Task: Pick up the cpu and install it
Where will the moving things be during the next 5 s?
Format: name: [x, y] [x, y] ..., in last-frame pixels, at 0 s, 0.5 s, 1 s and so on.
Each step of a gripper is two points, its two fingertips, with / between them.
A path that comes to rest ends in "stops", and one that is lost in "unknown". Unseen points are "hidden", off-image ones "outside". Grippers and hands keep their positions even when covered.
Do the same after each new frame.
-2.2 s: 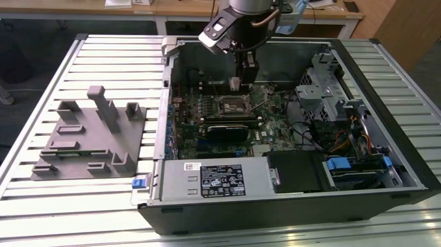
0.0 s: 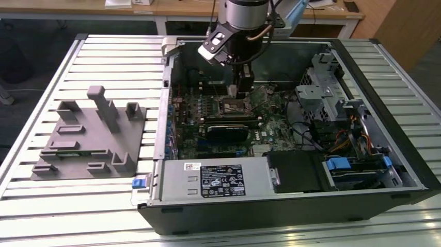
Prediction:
silver square CPU chip: [237, 91] [237, 91] [236, 92] [236, 92] [236, 93] [236, 95] [235, 97] [235, 98] [234, 100] stops
gripper: [240, 102]/[237, 90] [240, 103]/[237, 91] [239, 104]/[237, 92] [239, 104]/[237, 92] [239, 105]/[237, 93] [239, 106]/[236, 94] [239, 108]/[236, 96] [238, 110]/[236, 98] [238, 111]/[235, 99] stops

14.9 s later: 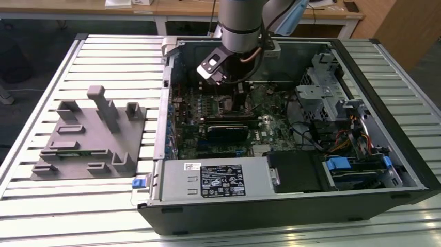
gripper: [236, 113]/[233, 99] [236, 111]/[234, 100] [235, 108]/[234, 102] [235, 106]/[235, 105] stops

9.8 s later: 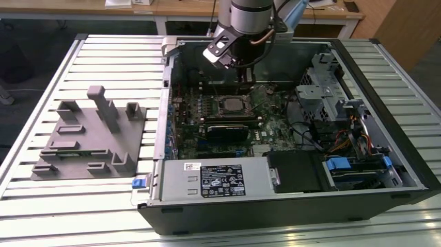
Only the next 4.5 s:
gripper: [241, 98]/[241, 97] [243, 97]/[243, 97] [243, 95]/[243, 95] [246, 95]/[246, 95] [250, 93]/[250, 93] [253, 92]/[253, 92] [257, 92]/[257, 92] [260, 92]/[260, 92] [261, 92]/[261, 92] [263, 92]/[263, 92]

